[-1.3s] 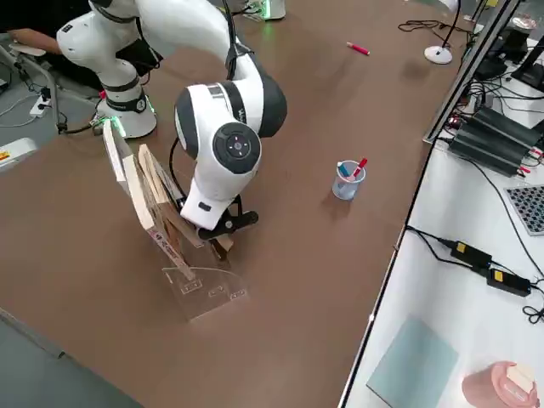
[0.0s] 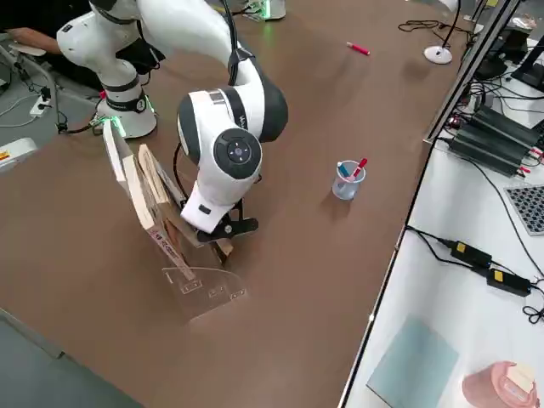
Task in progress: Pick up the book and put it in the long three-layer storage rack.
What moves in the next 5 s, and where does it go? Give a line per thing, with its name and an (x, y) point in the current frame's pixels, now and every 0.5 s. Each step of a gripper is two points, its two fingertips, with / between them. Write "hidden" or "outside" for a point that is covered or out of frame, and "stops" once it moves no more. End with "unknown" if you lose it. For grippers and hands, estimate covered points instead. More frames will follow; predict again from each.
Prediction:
thin dark-covered book: (209, 229) (210, 231) (211, 234) (212, 236) stops
robot's right gripper: (205, 210)/(212, 209) (206, 212)/(213, 210) (206, 218)/(213, 217) (208, 221)/(215, 220) (209, 222)/(216, 220) (203, 223)/(225, 218) (196, 224)/(231, 215) (198, 217)/(233, 208) (208, 202)/(243, 192) (211, 200)/(244, 186) (229, 200)/(255, 179)

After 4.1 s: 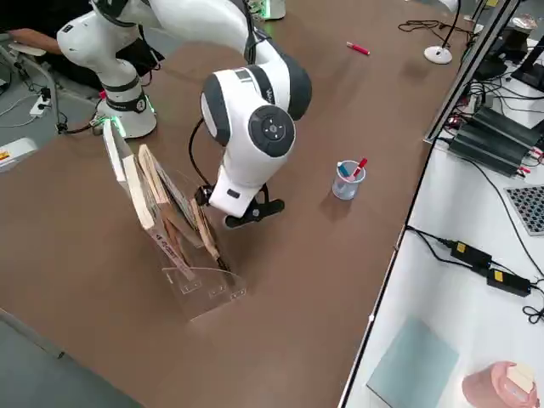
robot's right gripper: (209, 201)/(243, 190) (213, 200)/(245, 185) (234, 200)/(258, 178) (262, 197)/(279, 174) (277, 190)/(293, 168) (292, 157)/(311, 139) (302, 117)/(319, 99) (307, 84)/(322, 66) (305, 64)/(321, 46) (293, 54)/(310, 36) (288, 63)/(304, 44)

